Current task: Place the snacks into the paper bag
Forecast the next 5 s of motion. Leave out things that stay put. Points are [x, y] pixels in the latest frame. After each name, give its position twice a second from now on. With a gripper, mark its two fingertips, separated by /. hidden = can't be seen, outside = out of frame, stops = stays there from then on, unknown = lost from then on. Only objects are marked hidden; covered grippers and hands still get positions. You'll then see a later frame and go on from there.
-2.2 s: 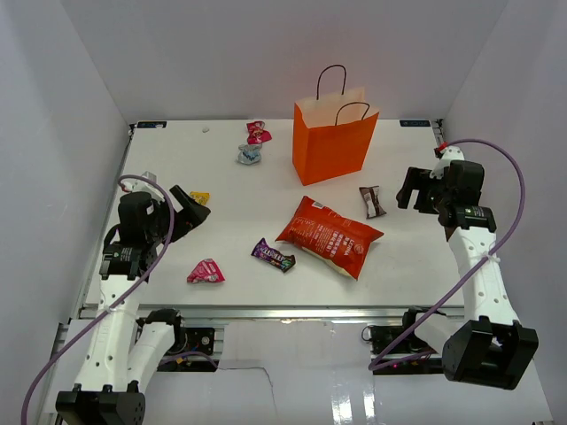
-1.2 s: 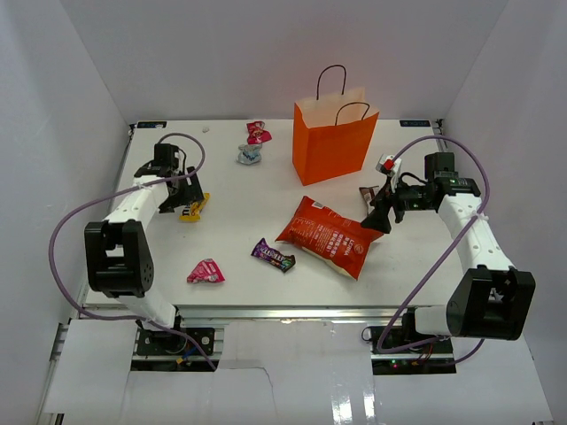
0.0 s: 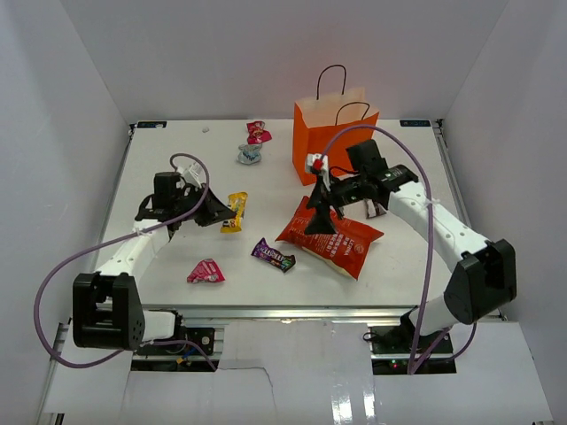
yellow candy packet: [234, 212] [260, 221] [262, 222] [267, 219] [284, 178] [319, 92] hidden hidden hidden hidden hidden
robot's left gripper: [233, 214]/[234, 213] [259, 222]/[260, 221] [261, 222]/[262, 222] [259, 227]/[267, 222] [243, 218]/[258, 215] [223, 241]/[242, 231] [216, 252]/[233, 234] [213, 265]/[228, 243] [199, 283]/[211, 260] [197, 283]/[208, 262] [202, 278]/[206, 271]
robot's right gripper: [304, 231]/[306, 207] [265, 199]/[282, 200] [259, 208]/[273, 212] [261, 207]/[265, 208] [281, 166]/[283, 164] [321, 61]/[326, 57] [350, 73]/[355, 69] [355, 85]/[379, 68] [354, 189]/[368, 162] [348, 215]/[357, 189] [338, 225]/[342, 196]

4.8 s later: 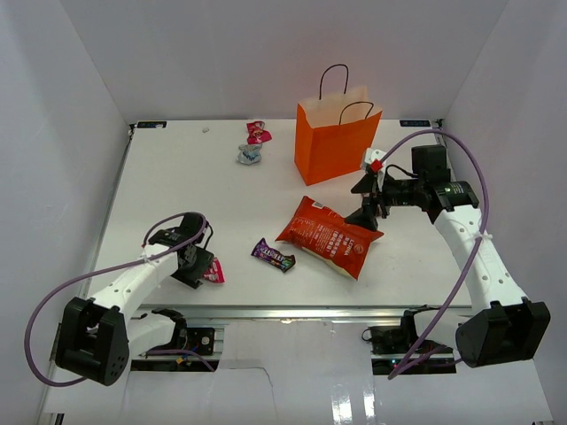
pink snack packet: [209, 270] [219, 265] [242, 251] [256, 239] [260, 228] [294, 136] [325, 72] [326, 86] hidden hidden hidden
robot's left gripper: [199, 282]/[208, 266] [209, 266]/[212, 263] [243, 244]/[245, 244] [252, 244]/[253, 244] [248, 239]/[258, 240] [245, 224]/[256, 225] [244, 240]/[257, 226] [242, 248]/[256, 233] [240, 240]/[259, 229] [246, 244]/[264, 238] [257, 253]/[269, 251]
robot's right gripper: [344, 219]/[351, 191] [322, 242]/[320, 213] [267, 228]/[274, 213] [249, 234]/[258, 228] [253, 230]/[253, 230] [299, 105]/[300, 105] [328, 69]/[329, 68] [325, 92]/[329, 89] [318, 105]/[330, 91] [326, 208]/[333, 182] [328, 221]/[333, 195]

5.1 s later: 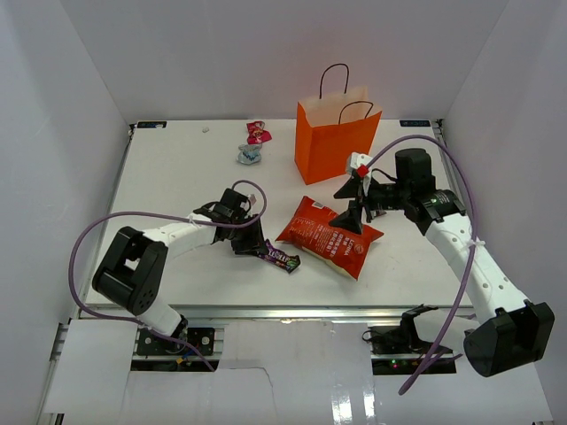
purple candy packet: [279, 257] [283, 254] [279, 255] [277, 253] [277, 252] [263, 247] [263, 249] [265, 251] [265, 253] [283, 155] [312, 86]
robot's left gripper: [257, 253]/[267, 251] [263, 250]/[265, 250] [259, 259]/[259, 259] [258, 256]/[258, 256] [260, 253]/[260, 253] [256, 248]/[256, 248] [255, 250]/[255, 250] [255, 251]/[255, 251] [253, 248]/[256, 248] [225, 202]/[250, 200] [231, 221]/[255, 216]
robot's right gripper: [328, 222]/[333, 196] [329, 232]/[331, 206] [318, 251]/[315, 225] [312, 258]/[307, 232] [312, 257]/[308, 231] [278, 268]/[276, 242] [257, 258]/[260, 232] [255, 268]/[252, 246] [253, 261]/[253, 257] [261, 197]/[261, 194] [310, 69]/[312, 67]

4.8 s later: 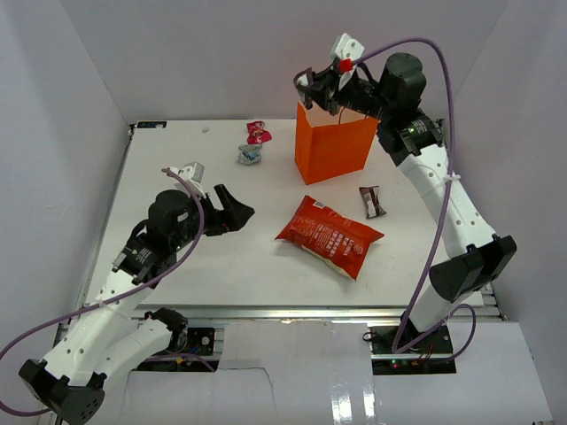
purple candy packet: [304, 87] [321, 85] hidden hidden hidden hidden hidden hidden hidden hidden hidden
brown snack bar: [372, 202] [372, 202] [372, 202] [372, 202] [372, 202] [372, 201] [382, 168] [378, 92] [350, 98] hidden hidden
robot's left gripper: [227, 212]/[252, 209] [235, 229]/[257, 223] [237, 230]/[258, 223] [238, 236]/[260, 228] [240, 237]/[262, 229] [239, 240]/[261, 231] [239, 242]/[260, 233] [239, 243]/[261, 234] [238, 241]/[259, 232] [238, 238]/[260, 229] [219, 180]/[238, 163]
robot's right gripper: [295, 87]/[296, 84] [314, 84]/[321, 78] [318, 85]/[337, 67] [379, 161]/[400, 152] [374, 202]/[393, 202] [366, 209]/[379, 208] [382, 194]/[385, 194] [383, 99]/[386, 96] [353, 83]/[357, 75] [352, 93]/[365, 73] [379, 157]/[395, 145]

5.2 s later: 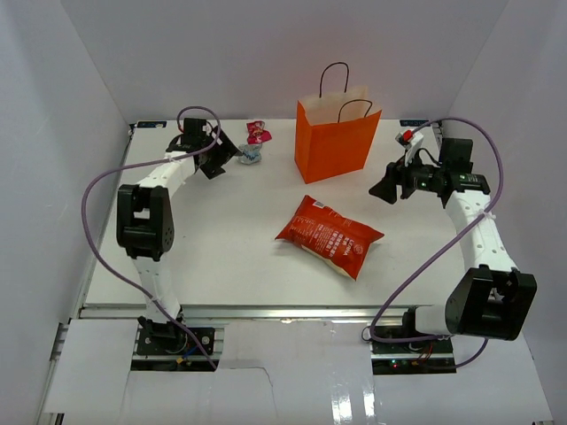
silver-blue snack packet: [249, 154] [249, 153] [253, 151] [258, 148] [262, 149] [261, 150] [261, 150] [262, 156] [274, 128] [296, 101] hidden
robot's left gripper: [224, 170]/[241, 154] [235, 158]/[249, 147] [239, 159]/[250, 153] [245, 157]/[252, 155] [243, 156]/[255, 152] [243, 151]/[260, 144] [251, 150]/[260, 146] [256, 156]/[258, 155] [256, 138]/[257, 138] [300, 89]/[302, 89] [320, 92]/[339, 99]
robot's right gripper: [369, 190]/[382, 179] [364, 205]/[373, 195] stops

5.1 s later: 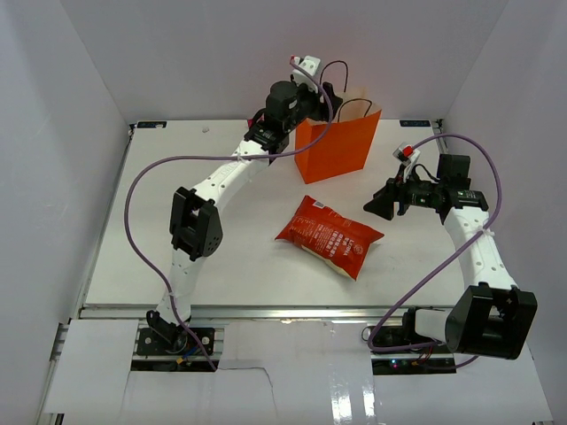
small red snack packet: [259, 129] [259, 129] [259, 129] [259, 129] [259, 129] [260, 128] [262, 136] [242, 146] [278, 105] [317, 86] hidden
robot's left gripper: [319, 90]/[340, 98] [279, 92]/[306, 96] [205, 172]/[231, 164] [225, 157]/[244, 149] [236, 137]/[255, 134] [245, 129]/[260, 129] [259, 137]/[260, 138] [240, 156]/[240, 156] [280, 109]/[280, 109] [321, 89]/[321, 89] [316, 61]/[333, 67]
robot's right gripper: [364, 206]/[373, 195] [352, 213]/[360, 198] [299, 206]/[305, 191] [303, 209]/[310, 190] [344, 230]/[352, 214] [347, 228]/[356, 213] [349, 226]/[358, 212] [353, 222]/[363, 206] [355, 220]/[366, 205] [362, 224]/[373, 209] [359, 227]/[369, 210]

